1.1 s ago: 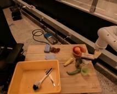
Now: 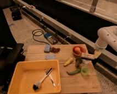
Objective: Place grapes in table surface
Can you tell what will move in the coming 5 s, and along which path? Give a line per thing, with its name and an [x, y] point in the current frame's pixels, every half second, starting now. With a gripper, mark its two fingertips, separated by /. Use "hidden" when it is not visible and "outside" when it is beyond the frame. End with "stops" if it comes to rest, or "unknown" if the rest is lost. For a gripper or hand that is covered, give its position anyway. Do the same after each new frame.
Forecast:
robot's right gripper: [95, 58]/[95, 49] [95, 58]/[95, 49] [93, 56]/[93, 47] [83, 51]/[82, 42] [71, 50]/[69, 40] [72, 50]/[69, 40] [70, 49]/[68, 41] [61, 50]/[59, 43] [58, 51]/[55, 44] [56, 53]/[54, 46] [56, 53]/[54, 46]

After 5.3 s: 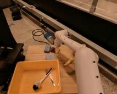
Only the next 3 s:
bunch of red grapes: [55, 50] [55, 50] [55, 50] [55, 48] [58, 42] [60, 42] [61, 46]
robot's right gripper: [56, 53]/[54, 46] [56, 53]/[54, 47] [56, 52]/[55, 50] [55, 49]/[55, 48] [58, 42]/[58, 42] [61, 43]/[60, 38] [62, 51]/[61, 43]

